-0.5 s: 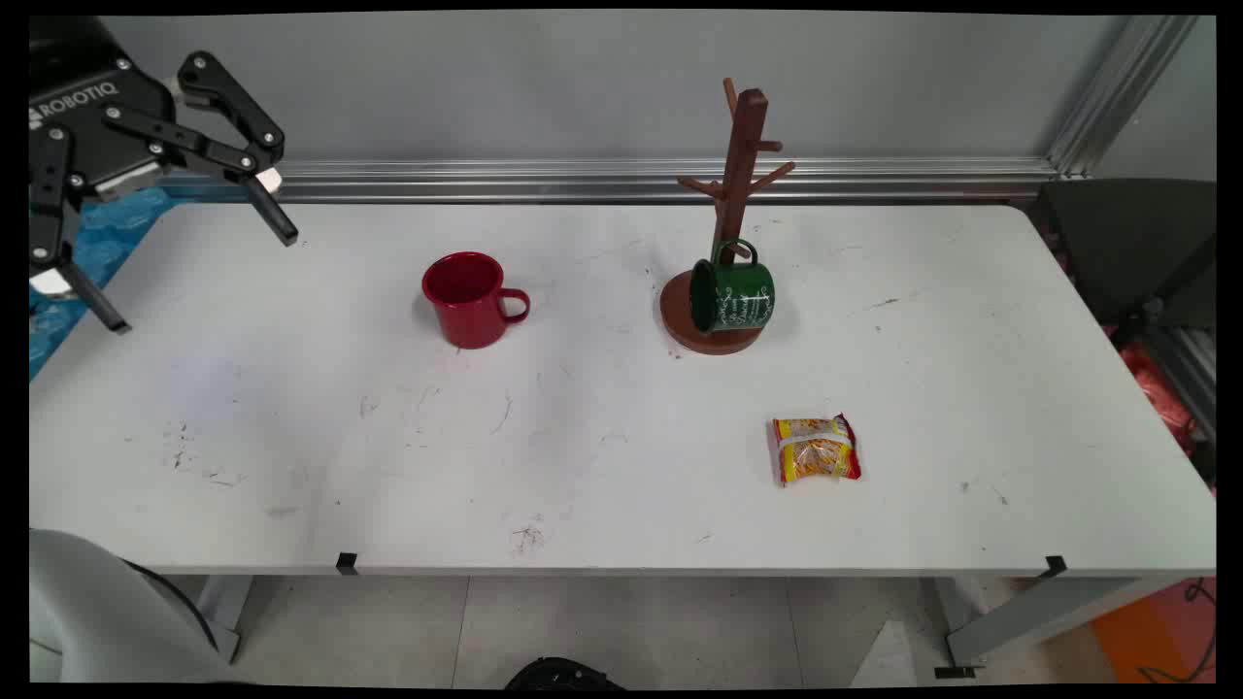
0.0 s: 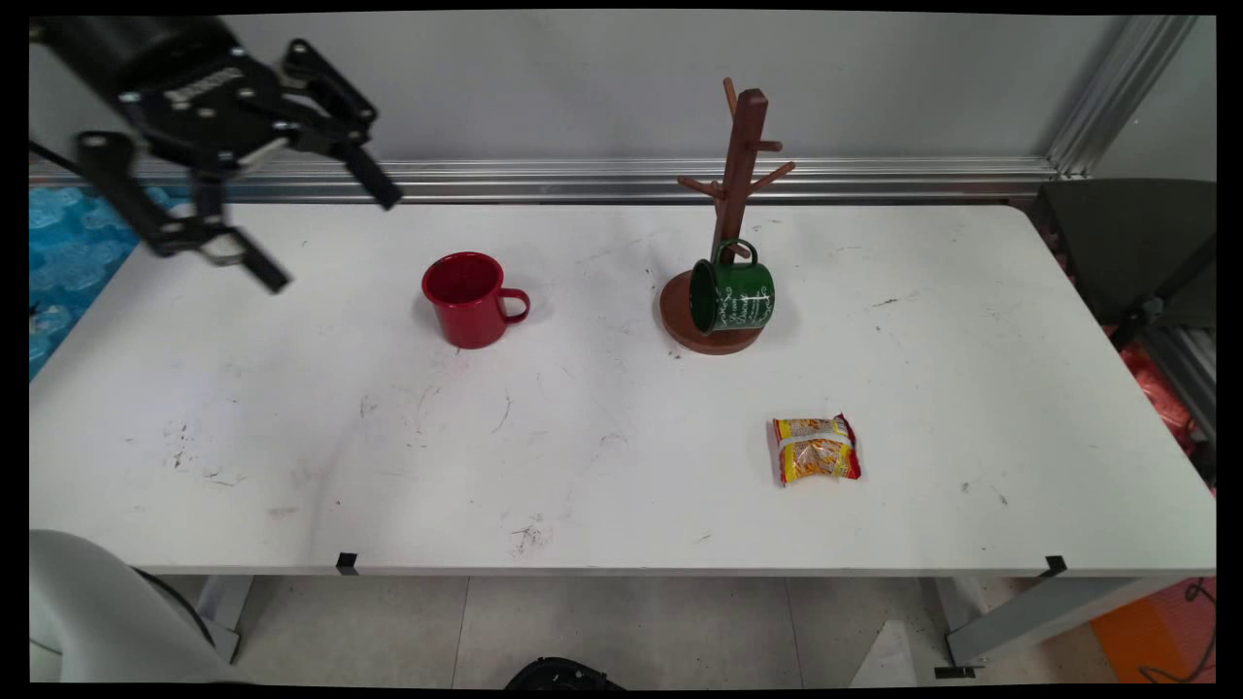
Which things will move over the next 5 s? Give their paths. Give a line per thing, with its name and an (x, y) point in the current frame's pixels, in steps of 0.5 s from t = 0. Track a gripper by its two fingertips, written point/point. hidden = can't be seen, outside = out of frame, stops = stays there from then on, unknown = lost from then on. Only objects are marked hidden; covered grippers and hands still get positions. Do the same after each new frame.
black two-finger gripper: (282, 285)/(392, 200) (431, 285)/(477, 220) (572, 289)/(560, 246) (646, 308)/(629, 287) (699, 316)/(681, 290) (737, 320)/(715, 289) (766, 323)/(739, 290) (774, 326)/(746, 292) (762, 325)/(748, 301) stops

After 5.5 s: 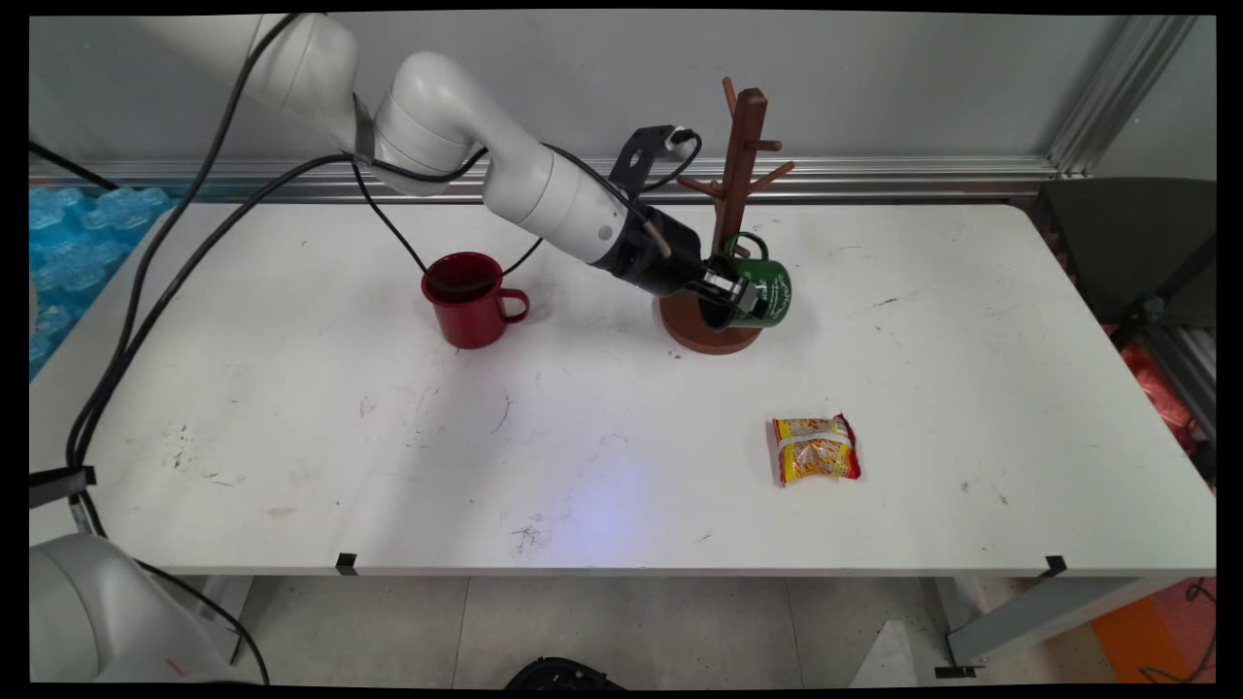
green patterned mug: (748, 287) (752, 292) (757, 301) (736, 317) (673, 324) (607, 321) (549, 327) (511, 347) (485, 365) (471, 380) (468, 389)
black two-finger gripper: (763, 309)/(754, 295) (770, 313)/(760, 300) (777, 320)/(767, 307) (753, 340)/(745, 327) (685, 349)/(681, 335) (614, 349)/(613, 336) (546, 361)/(550, 346) (502, 380)/(507, 364) (473, 396)/(479, 381) (457, 411)/(463, 395) (450, 432)/(461, 384)

